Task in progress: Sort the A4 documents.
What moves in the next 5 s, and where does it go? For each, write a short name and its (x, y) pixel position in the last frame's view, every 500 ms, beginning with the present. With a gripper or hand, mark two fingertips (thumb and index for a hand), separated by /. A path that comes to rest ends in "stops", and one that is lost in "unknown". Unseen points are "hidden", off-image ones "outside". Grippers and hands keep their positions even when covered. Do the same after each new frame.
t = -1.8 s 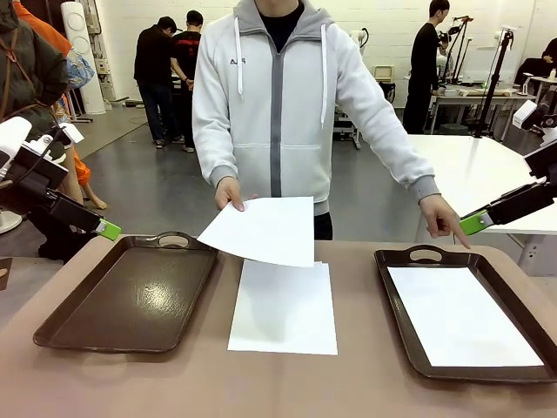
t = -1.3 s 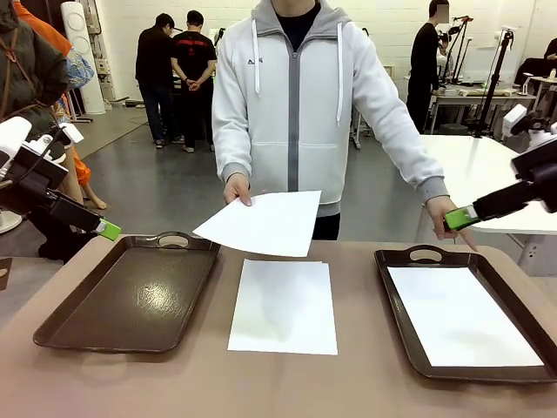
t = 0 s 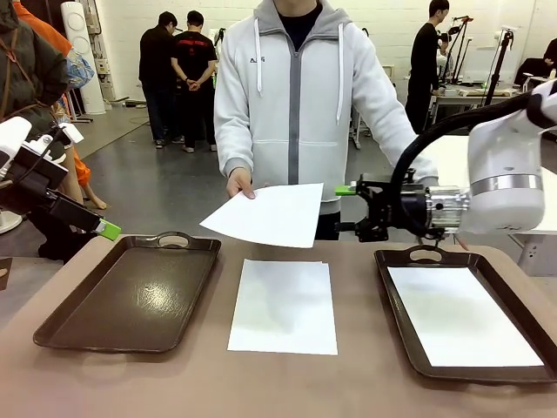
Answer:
white A4 sheet: (272, 214) (273, 215) (273, 216) (273, 217) (274, 219) (275, 221) (277, 228) (286, 237) (301, 242) (324, 249) (357, 261)
hand on the left: (253, 198)/(266, 186) (255, 198)/(268, 186) (255, 198)/(268, 187) (255, 199)/(268, 187) (255, 199)/(269, 188) (256, 199)/(268, 188) (249, 202)/(258, 197) (238, 215)/(240, 220) (232, 227)/(230, 233) (232, 230)/(230, 236) (233, 233)/(230, 238)
hand on the right: (436, 237)/(468, 250) (434, 237)/(466, 249) (434, 237)/(467, 250) (436, 238)/(469, 252) (438, 239)/(471, 252) (439, 239)/(472, 252) (438, 239)/(472, 251) (437, 239)/(471, 251) (435, 237)/(469, 250) (431, 231)/(464, 244) (427, 228)/(460, 240)
robot's right gripper: (335, 227)/(334, 192) (303, 241)/(301, 206) (302, 229)/(300, 195) (297, 225)/(295, 204) (296, 216)/(296, 211) (296, 214)/(296, 213) (297, 213)/(297, 213) (298, 214)/(298, 214) (298, 214)/(298, 214) (303, 218)/(303, 217) (369, 232)/(369, 231)

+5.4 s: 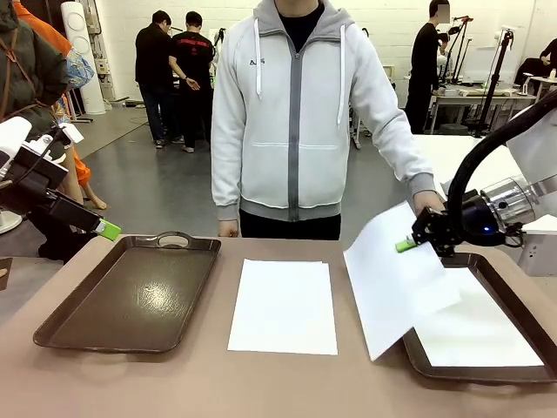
white A4 sheet: (396, 279) (436, 292) (453, 300) (455, 305) (457, 310) stops
hand on the right: (425, 226)/(459, 239) (425, 227)/(460, 238) (426, 227)/(461, 238) (426, 227)/(462, 238) (427, 226)/(463, 239) (427, 227)/(463, 240) (428, 227)/(464, 240) (423, 220)/(456, 233) (345, 223)/(349, 226) (345, 238)/(351, 241) (342, 237)/(348, 241)
robot's right gripper: (398, 250)/(397, 250) (444, 262)/(444, 262) (461, 285)/(461, 285) (466, 288)/(466, 288) (463, 298)/(463, 297) (467, 300)/(467, 300) (467, 297)/(458, 293) (489, 296)/(463, 287) (505, 293)/(469, 282) stops

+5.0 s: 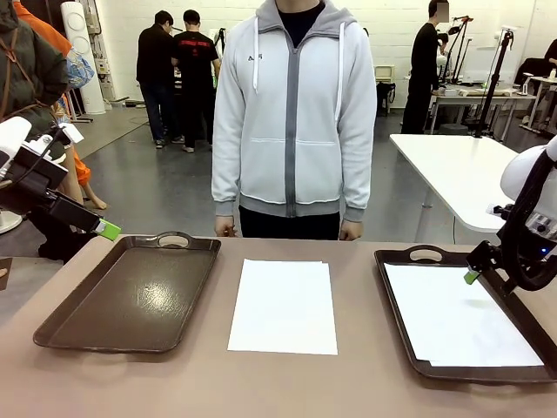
white A4 sheet: (282, 307) (282, 307) (282, 307) (282, 307) (282, 307) (282, 305) (280, 299) (282, 254) (284, 232) (272, 226) (260, 222)
hand on the left: (231, 233)/(228, 237) (242, 231)/(236, 236) (258, 229)/(250, 236) (259, 235)/(251, 242) (249, 246)/(242, 253) (245, 253)/(239, 262) (242, 246)/(239, 254) (249, 222)/(254, 225) (258, 213)/(264, 215) (254, 210)/(259, 211) (246, 207)/(254, 206)
hand on the right: (342, 237)/(348, 241) (332, 235)/(338, 240) (319, 232)/(326, 237) (313, 233)/(320, 239) (324, 242)/(330, 252) (325, 248)/(327, 265) (317, 242)/(319, 262) (317, 225)/(322, 233) (326, 217)/(329, 222) (319, 214)/(321, 219) (310, 211)/(311, 216)
robot's right gripper: (503, 293)/(468, 282) (503, 293)/(468, 282) (499, 275)/(465, 267) (450, 203)/(429, 210) (441, 203)/(432, 215) (461, 209)/(450, 213) (467, 209)/(454, 211) stops

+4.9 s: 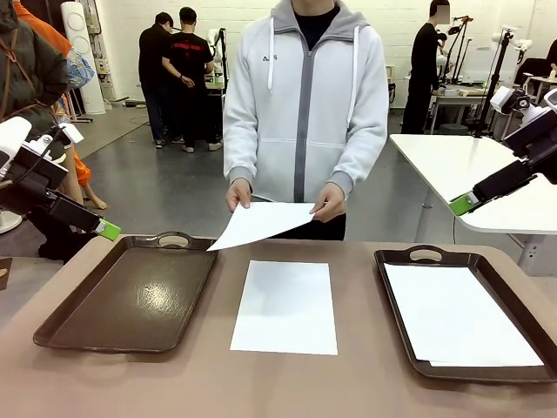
white A4 sheet: (260, 222) (259, 223) (258, 224) (260, 224) (270, 226) (270, 231) (266, 236) (259, 243) (263, 241) (267, 235) (272, 230)
hand on the left: (247, 207)/(252, 207) (242, 208)/(259, 203) (237, 210)/(253, 205) (235, 209)/(247, 206) (240, 211)/(252, 206) (240, 214)/(251, 207) (240, 217)/(255, 207) (240, 216)/(257, 207) (245, 215)/(261, 206) (248, 212)/(261, 203) (251, 209)/(260, 200)
hand on the right: (311, 212)/(312, 217) (305, 210)/(308, 215) (300, 211)/(304, 216) (299, 210)/(303, 216) (307, 209)/(310, 214) (393, 224)/(424, 237) (423, 233)/(460, 246) (430, 235)/(466, 249) (434, 237)/(471, 252) stops
robot's right gripper: (467, 208)/(454, 210) (467, 208)/(454, 210) (467, 208)/(454, 210) (467, 208)/(454, 210) (467, 208)/(454, 210) (467, 208)/(454, 210) (467, 208)/(454, 210) (467, 208)/(454, 210) (445, 219)/(434, 213) (387, 222)/(378, 199) (340, 235)/(336, 205)

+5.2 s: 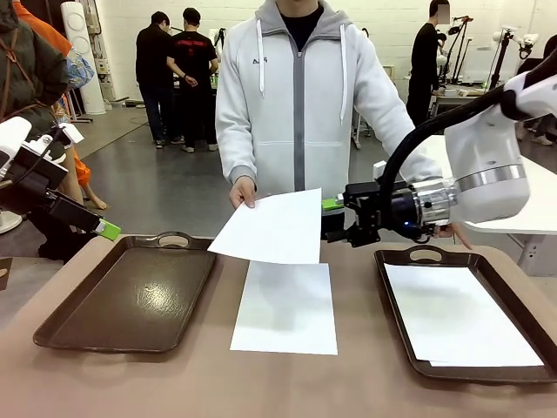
white A4 sheet: (273, 227) (275, 227) (276, 226) (276, 226) (277, 226) (285, 230) (292, 234) (297, 238) (295, 238) (298, 244) (303, 254)
hand on the left: (252, 207)/(260, 199) (253, 206)/(265, 198) (253, 205)/(269, 196) (254, 205)/(270, 196) (254, 206)/(269, 199) (254, 215)/(264, 212) (255, 224)/(258, 225) (253, 231)/(251, 236) (240, 232)/(237, 237) stops
robot's right gripper: (328, 238)/(324, 207) (307, 238)/(304, 207) (306, 233)/(303, 202) (303, 230)/(300, 208) (301, 222)/(300, 216) (301, 219)/(301, 219) (302, 218)/(302, 218) (304, 218)/(304, 217) (303, 218)/(303, 217) (303, 218)/(303, 218) (306, 232)/(306, 232)

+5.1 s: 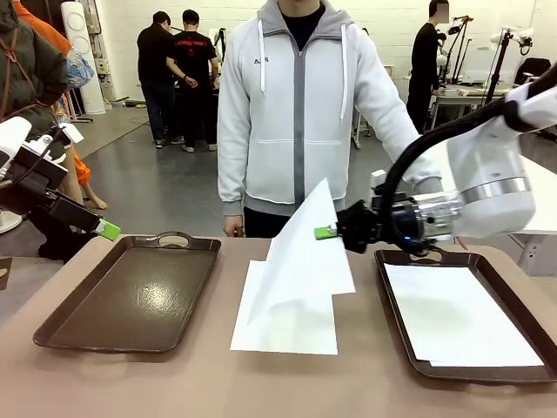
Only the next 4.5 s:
white A4 sheet: (305, 256) (366, 271) (428, 286) (446, 296) (453, 300) (457, 300) (457, 301) (457, 306) (458, 310) (458, 313)
hand on the right: (433, 236)/(466, 249) (436, 235)/(468, 248) (439, 234)/(470, 247) (442, 233)/(472, 248) (442, 233)/(472, 249) (439, 235)/(471, 249) (439, 235)/(472, 248) (435, 231)/(465, 242) (427, 222)/(445, 229) (422, 217)/(433, 221)
robot's right gripper: (316, 235)/(316, 235) (403, 253)/(403, 252) (445, 264)/(445, 264) (469, 277)/(468, 277) (472, 296)/(472, 296) (482, 298)/(481, 297) (480, 300)/(480, 300) (483, 301)/(474, 298) (499, 299)/(474, 292) (511, 296)/(477, 286)

